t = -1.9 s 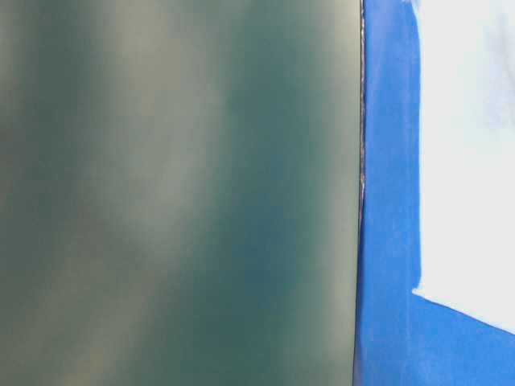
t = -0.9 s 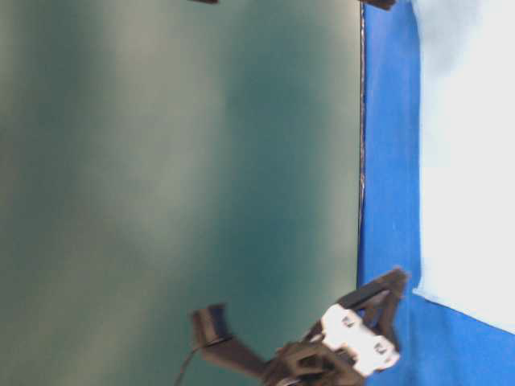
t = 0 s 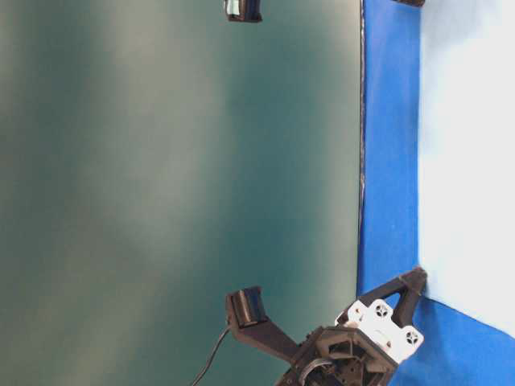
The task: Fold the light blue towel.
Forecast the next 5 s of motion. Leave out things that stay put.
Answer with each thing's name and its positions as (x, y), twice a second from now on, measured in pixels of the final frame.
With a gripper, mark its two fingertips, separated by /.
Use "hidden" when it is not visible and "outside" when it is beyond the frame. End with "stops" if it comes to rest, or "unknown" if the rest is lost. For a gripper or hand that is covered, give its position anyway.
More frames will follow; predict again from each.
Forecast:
light blue towel: (474, 154) (463, 156) (470, 160) (491, 165) (505, 169) (505, 169) (505, 169) (505, 169) (505, 169) (504, 169) (486, 169)
left gripper: (419, 269)/(425, 274) (396, 278)/(402, 284) (423, 296)/(429, 303) (485, 321)/(493, 329) (513, 359)/(513, 365) (509, 345)/(513, 360) (495, 320)/(513, 355) (456, 302)/(495, 313) (487, 324)/(513, 331) (501, 331)/(513, 338) (470, 330)/(477, 337)
right gripper: (418, 5)/(424, 2) (386, 8)/(392, 4) outside outside outside outside outside outside outside outside outside

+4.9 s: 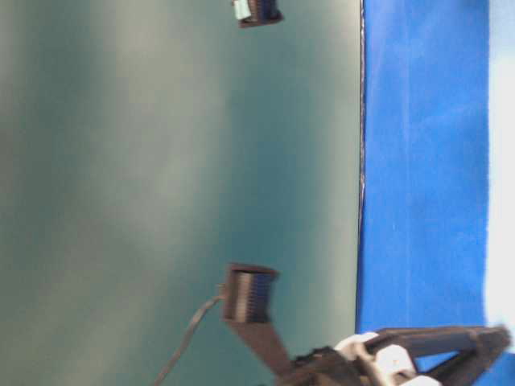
light blue towel: (502, 169) (416, 169) (370, 169) (360, 164) (384, 155) (393, 110) (407, 34) (452, 74) (460, 131) (461, 136) (465, 156)
left gripper: (501, 330)/(508, 336) (338, 333)/(344, 340) (272, 330)/(279, 337) (269, 269)/(279, 277) (286, 159)/(300, 169) (301, 75)/(314, 89) (315, 13)/(330, 16) (454, 58)/(466, 69) (507, 174)/(513, 181) (499, 193)/(513, 204) (449, 276)/(507, 321)
right gripper: outside outside outside (249, 84)/(255, 79) (238, 157)/(244, 152) (248, 148)/(254, 143) (262, 81)/(269, 76) (302, 125)/(308, 120) (330, 182)/(336, 177) (327, 180)/(333, 175) (308, 168)/(314, 164)

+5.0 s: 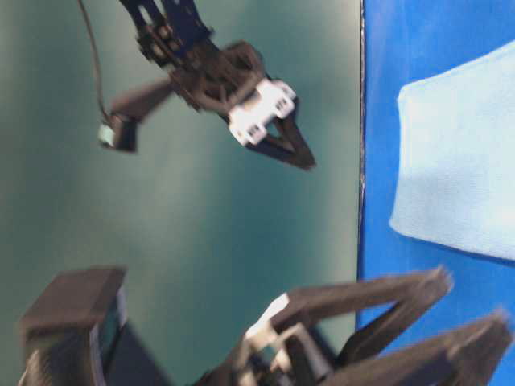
light blue towel: (465, 156) (465, 156) (465, 156) (465, 156) (465, 156) (465, 156) (465, 157) (464, 158) (453, 158) (443, 156) (452, 150)
left gripper: (447, 278)/(507, 323) (299, 335)/(325, 361) (236, 373)/(245, 378) (253, 343)/(263, 348) (300, 275)/(308, 281) (387, 227)/(394, 231) (407, 224)/(413, 229) (408, 227)/(414, 232) (382, 228)/(389, 234) (363, 233)/(370, 238) (405, 246)/(414, 253)
right gripper: (307, 168)/(314, 164) (249, 77)/(257, 73) (240, 14)/(248, 9) (255, 27)/(263, 21) (302, 62)/(308, 57) (398, 107)/(404, 102) (408, 114)/(414, 106) (410, 114)/(414, 108) (384, 112)/(389, 106) (363, 106)/(368, 100) (396, 81)/(401, 74)

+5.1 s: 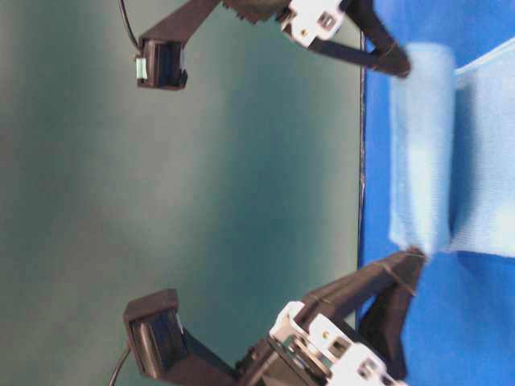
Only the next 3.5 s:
light blue towel: (455, 149) (471, 147) (485, 146) stops
left gripper: (415, 249)/(424, 257) (465, 254)/(475, 261) (494, 260)/(513, 268) (453, 257)/(495, 274) (351, 301)/(381, 336) outside outside outside
right gripper: (403, 76)/(409, 68) (446, 70)/(452, 63) (487, 66)/(496, 59) (450, 49)/(477, 42) outside outside outside outside

